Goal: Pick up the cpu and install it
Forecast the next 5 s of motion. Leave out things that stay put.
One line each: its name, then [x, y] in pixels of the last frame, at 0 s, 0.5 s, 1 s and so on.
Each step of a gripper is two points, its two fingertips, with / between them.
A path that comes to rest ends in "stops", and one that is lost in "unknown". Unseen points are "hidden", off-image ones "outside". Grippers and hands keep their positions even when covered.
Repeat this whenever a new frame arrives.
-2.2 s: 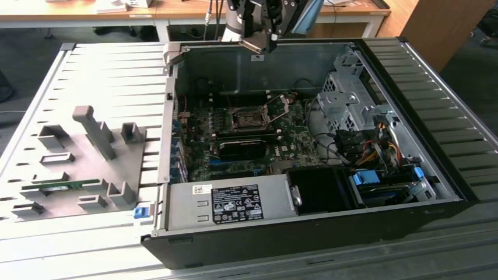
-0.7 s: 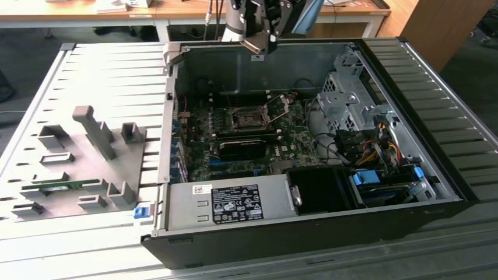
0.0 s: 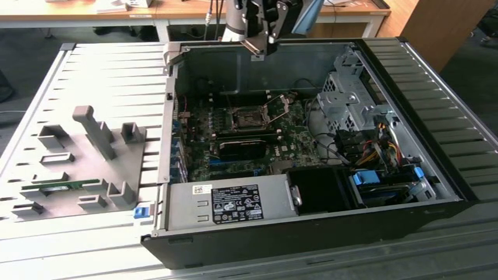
square silver CPU: [256, 45] [256, 46] [257, 47] [257, 48] [257, 49] [257, 49] [257, 50] [257, 52] [257, 54] [257, 56] [256, 59]
gripper: [269, 61]/[253, 48] [268, 62]/[254, 48] [268, 64]/[255, 49] [267, 65]/[257, 50] [267, 66]/[258, 50] [266, 67]/[259, 51] [265, 68]/[261, 52] [265, 71]/[261, 54] [264, 74]/[260, 58] stops

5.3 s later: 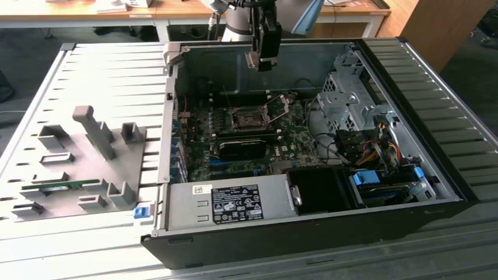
square silver CPU: [256, 60] [256, 62] [256, 64] [256, 66] [256, 68] [255, 69] [255, 71] [254, 74] [254, 76] stops
gripper: [264, 78]/[259, 62] [264, 80]/[259, 64] [264, 82]/[259, 66] [264, 85]/[259, 69] [263, 86]/[259, 70] [263, 86]/[258, 70] [262, 88]/[258, 72] [262, 92]/[257, 76] [261, 94]/[257, 78] stops

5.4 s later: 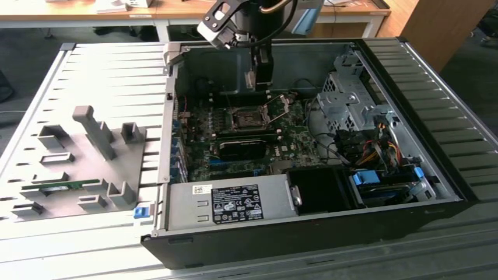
square silver CPU: [254, 80] [254, 81] [254, 83] [254, 86] [253, 88] [253, 90] [253, 92] [252, 94] [252, 96] [252, 99] [252, 101]
gripper: [261, 97]/[258, 81] [260, 99]/[258, 82] [260, 100]/[257, 85] [259, 102]/[256, 87] [259, 104]/[255, 89] [258, 106]/[255, 91] [258, 108]/[254, 93] [257, 110]/[254, 95] [257, 112]/[253, 97] [257, 115]/[253, 100] [256, 117]/[253, 102]

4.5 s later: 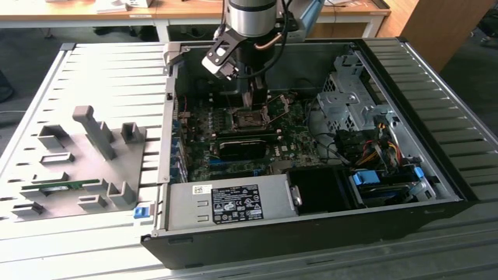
square silver CPU: [252, 99] [252, 101] [251, 103] [251, 104] [251, 106] [251, 108] [251, 110] [250, 112] stops
gripper: [257, 115]/[253, 100] [256, 117]/[253, 102] [256, 118]/[252, 104] [256, 120]/[252, 105] [255, 122]/[252, 108] [255, 124]/[252, 109] [254, 125]/[251, 111] [253, 126]/[249, 112] stops

